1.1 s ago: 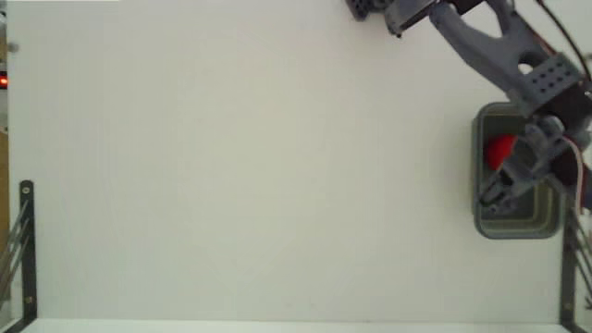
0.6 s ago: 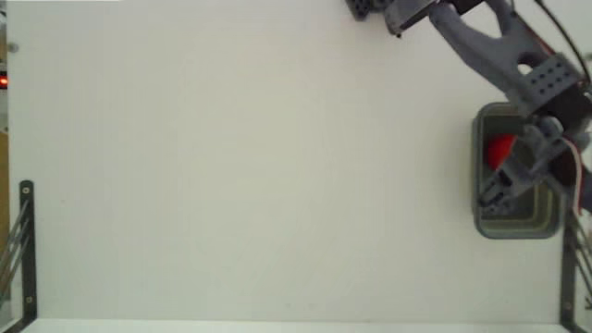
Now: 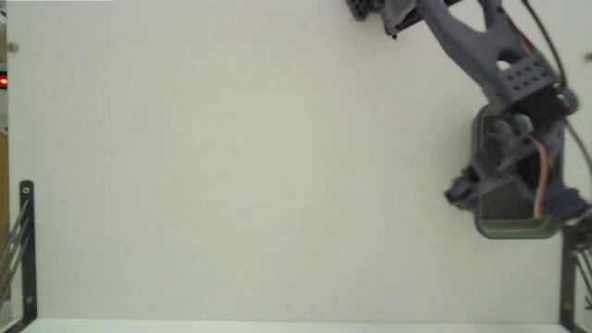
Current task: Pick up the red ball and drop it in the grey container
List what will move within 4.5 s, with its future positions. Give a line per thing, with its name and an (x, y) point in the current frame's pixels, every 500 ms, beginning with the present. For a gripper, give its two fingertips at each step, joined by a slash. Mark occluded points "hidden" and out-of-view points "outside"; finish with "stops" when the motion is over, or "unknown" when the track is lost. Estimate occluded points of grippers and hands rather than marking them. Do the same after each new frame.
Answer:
gripper: (524, 184)/(476, 108) (483, 179)/(449, 100) (444, 165)/(424, 85) (415, 151)/(408, 73) (404, 143)/(402, 66) stops

